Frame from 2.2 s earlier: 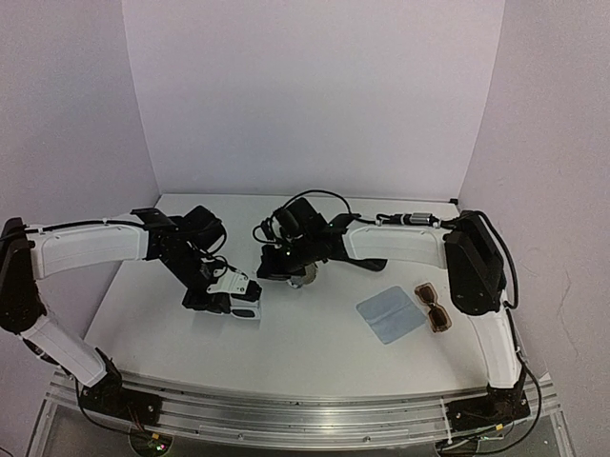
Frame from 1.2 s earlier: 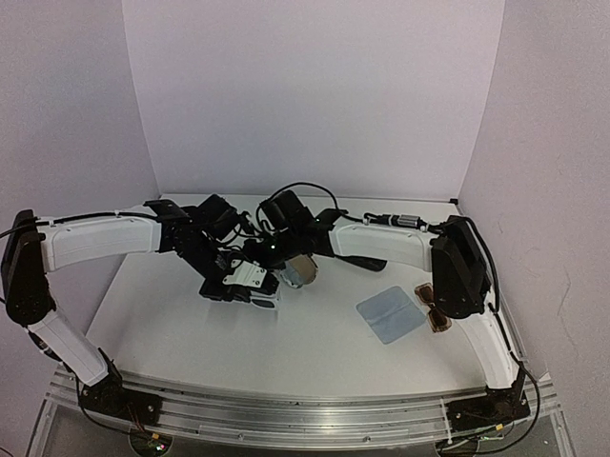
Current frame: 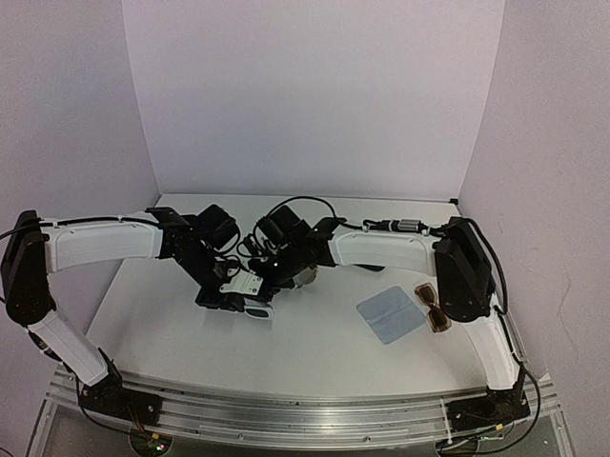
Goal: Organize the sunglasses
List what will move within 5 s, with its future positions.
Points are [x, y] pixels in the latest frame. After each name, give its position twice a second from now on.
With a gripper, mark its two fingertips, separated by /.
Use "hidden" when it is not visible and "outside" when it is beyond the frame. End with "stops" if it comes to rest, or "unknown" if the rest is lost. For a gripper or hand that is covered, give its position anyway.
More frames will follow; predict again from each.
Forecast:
white sunglasses: [245, 308] [247, 308] [252, 290] [263, 238] [270, 231] [271, 230] [274, 222] [275, 213] [271, 200] [268, 206] [268, 211]
robot's left gripper: [243, 309]/[243, 310] [246, 310]/[245, 311] [248, 297]/[248, 299] [267, 236]/[267, 236] [271, 229]/[272, 229] [272, 229]/[272, 229] [263, 230]/[269, 233] [247, 241]/[250, 232] [259, 229]/[256, 216] [265, 226]/[262, 218] [264, 226]/[261, 223]
robot's right gripper: [246, 295]/[246, 295] [249, 300]/[251, 300] [282, 240]/[298, 239] [298, 227]/[306, 232] [290, 220]/[294, 225] [283, 223]/[284, 224] [284, 225]/[285, 225] [284, 196]/[284, 197] [279, 191]/[279, 191] [277, 196]/[277, 196] [278, 201]/[278, 201]

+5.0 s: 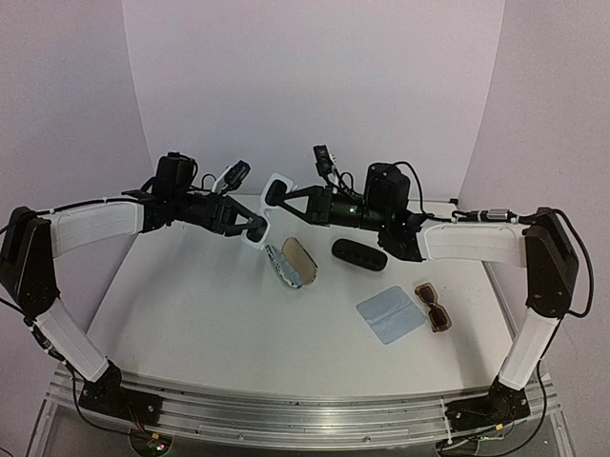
white sunglasses: [268, 210] [268, 223] [269, 222] [270, 222] [270, 223] [266, 226] [250, 234] [245, 237] [243, 247] [243, 272] [249, 295]
patterned glasses case: [292, 264] [292, 264] [292, 264] [292, 264] [292, 264] [292, 264] [292, 264] [290, 264] [285, 269] [281, 303] [274, 331]
robot's left gripper: [264, 227]/[261, 223] [261, 208]/[258, 209] [261, 211]/[261, 215] [261, 220]/[261, 225] [259, 229]/[259, 230] [257, 230]/[257, 230] [240, 239]/[240, 239] [236, 241]/[237, 242] [235, 251]/[235, 251] [233, 274]/[233, 275] [237, 294]/[237, 295]
robot's right gripper: [278, 201]/[278, 201] [277, 213]/[278, 213] [278, 212]/[278, 212] [279, 212]/[280, 212] [279, 213]/[279, 213] [279, 211]/[286, 213] [307, 239]/[326, 245] [307, 268]/[315, 269] [305, 273]/[308, 273] [305, 298]/[307, 297] [296, 319]/[298, 314]

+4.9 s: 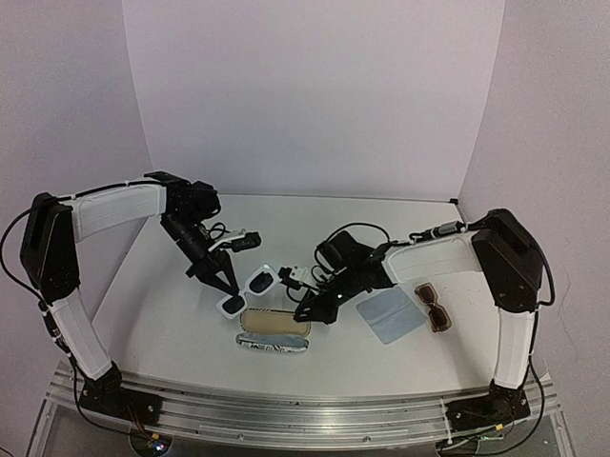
white sunglasses: [248, 292] [258, 308] [271, 309] [272, 311] [273, 312] [273, 312] [273, 312] [273, 312] [270, 313] [270, 315] [269, 330]
robot's left gripper: [237, 292]/[237, 293] [247, 305]/[247, 306] [260, 306]/[259, 306] [262, 310]/[261, 311] [262, 310]/[261, 310] [262, 310]/[261, 310] [263, 307]/[259, 312] [260, 272]/[256, 282] [234, 311]/[230, 327] [239, 306]/[234, 327] [248, 320]/[238, 346]
robot's right gripper: [297, 319]/[298, 315] [297, 309]/[302, 295] [319, 274]/[331, 262] [299, 279]/[309, 275] [285, 298]/[294, 294] [282, 299]/[286, 297] [283, 298]/[285, 298] [287, 297]/[289, 298] [279, 306]/[281, 308] [284, 304]/[286, 307] [282, 319]/[285, 322]

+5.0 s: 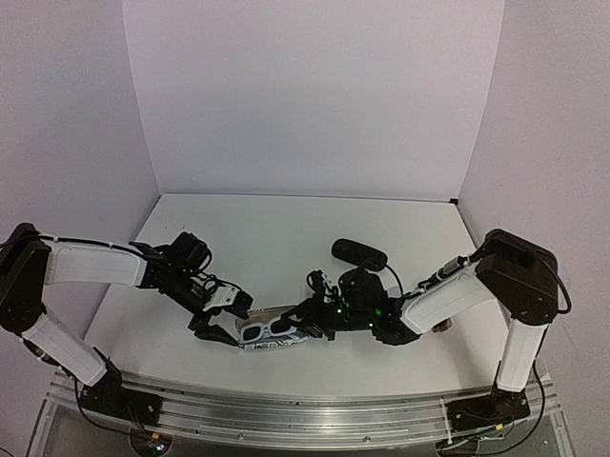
white sunglasses: [269, 329] [267, 339] [266, 342] [265, 342] [263, 342] [263, 338] [264, 339] [264, 346] [263, 353] stops
patterned glasses case: [272, 328] [264, 334] [264, 338] [264, 339] [262, 339] [262, 334] [263, 334] [264, 341] [264, 348] stops
robot's left gripper: [247, 318]/[237, 344] [253, 328]/[245, 353] [252, 299]/[253, 327] [252, 316]/[252, 326] [251, 317]/[251, 321] [250, 312]/[250, 316] [253, 307]/[254, 310] [251, 306]/[251, 309] [253, 325]/[252, 327] stops
robot's right gripper: [282, 318]/[285, 321] [282, 330]/[286, 333] [282, 334]/[287, 337] [280, 334]/[286, 337] [277, 338]/[285, 340] [272, 334]/[288, 334] [274, 330]/[293, 327] [275, 324]/[298, 320] [287, 312]/[310, 302] [284, 343]/[302, 318] [283, 383]/[300, 342]

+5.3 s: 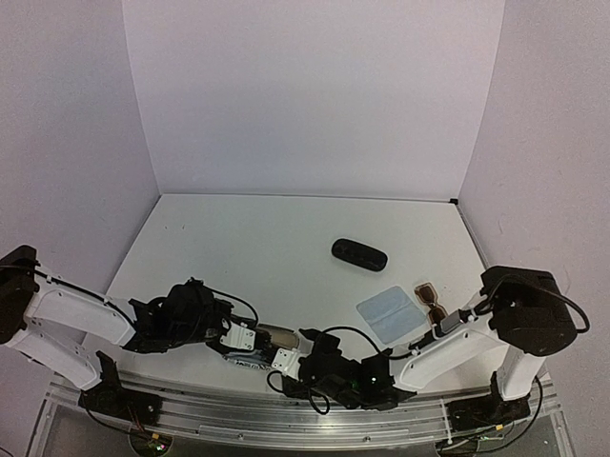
white sunglasses: [261, 351] [258, 353] [255, 355] [255, 357] [255, 356] [249, 349] [248, 347] [246, 347] [247, 347] [249, 348] hidden
patterned glasses case: [262, 346] [259, 347] [256, 349] [256, 352] [255, 351] [245, 343] [243, 342] [241, 342] [242, 343] [245, 344] [250, 343]
robot's left gripper: [253, 322]/[253, 324] [247, 324]/[247, 326] [245, 328]/[245, 329] [245, 331]/[245, 332] [243, 332]/[242, 336] [244, 358]/[241, 364] [252, 319]/[250, 335] [220, 296]/[221, 305] [235, 321]/[234, 330] [244, 320]/[242, 329] [246, 324]/[245, 333]
robot's right gripper: [284, 372]/[302, 332] [277, 374]/[291, 333] [277, 371]/[294, 332] [275, 376]/[288, 340] [274, 374]/[285, 344] [273, 352]/[289, 324] [280, 354]/[298, 323] [274, 376]/[284, 365] [260, 376]/[268, 370] [257, 365]/[265, 360] [254, 365]/[261, 359]

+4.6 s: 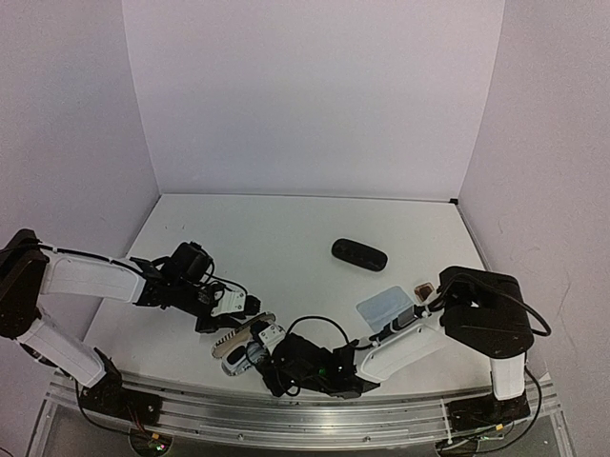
patterned glasses case: [245, 344] [251, 343] [257, 343] [259, 342] [255, 341] [245, 330] [243, 317] [242, 303] [244, 293] [249, 286] [249, 286]
robot's left gripper: [244, 320]/[243, 329] [246, 324]/[245, 333] [254, 328]/[253, 337] [251, 324]/[250, 340] [248, 322]/[247, 351] [236, 316]/[240, 349] [239, 323]/[245, 354] [239, 307]/[238, 325] [251, 271]/[244, 296] stops
robot's right gripper: [257, 365]/[265, 360] [254, 365]/[261, 359] [260, 353]/[267, 349] [278, 362]/[291, 355] [266, 358]/[278, 352] [249, 346]/[261, 341] [289, 329]/[307, 325] [323, 298]/[344, 294] [344, 274]/[366, 269] [350, 270]/[373, 264] [351, 268]/[375, 262]

